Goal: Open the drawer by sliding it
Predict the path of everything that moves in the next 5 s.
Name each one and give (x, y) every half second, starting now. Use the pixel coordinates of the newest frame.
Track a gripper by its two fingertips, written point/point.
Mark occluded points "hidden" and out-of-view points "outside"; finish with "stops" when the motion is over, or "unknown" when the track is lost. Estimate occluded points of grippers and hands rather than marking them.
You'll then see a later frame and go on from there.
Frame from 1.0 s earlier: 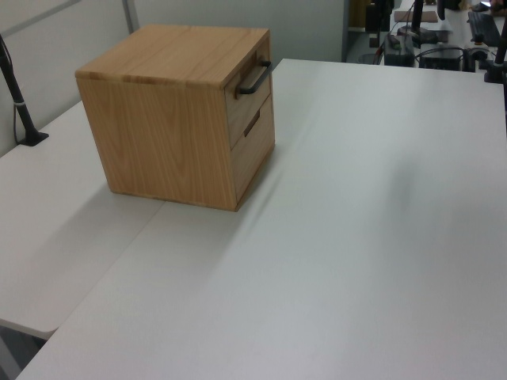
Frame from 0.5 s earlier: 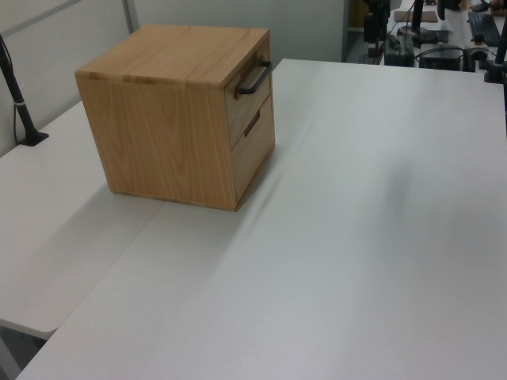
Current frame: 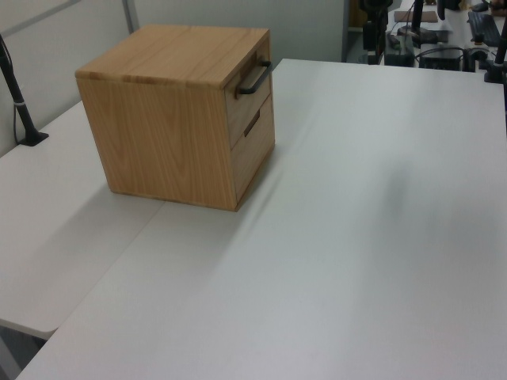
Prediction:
wooden drawer with black handle: (248, 94) (248, 94) (248, 94) (248, 94) (248, 94) (248, 94) (248, 94) (248, 94) (257, 99) (282, 103) (301, 106)
gripper: (382, 48)/(374, 65) (370, 53)/(364, 68) (338, 53)/(325, 64) (309, 55)/(320, 75) (276, 54)/(292, 79) (264, 72)/(269, 80) (265, 72)/(269, 79) (257, 79)/(264, 88) (266, 82)/(271, 88) (316, 92)/(322, 97) (368, 99)/(374, 103)

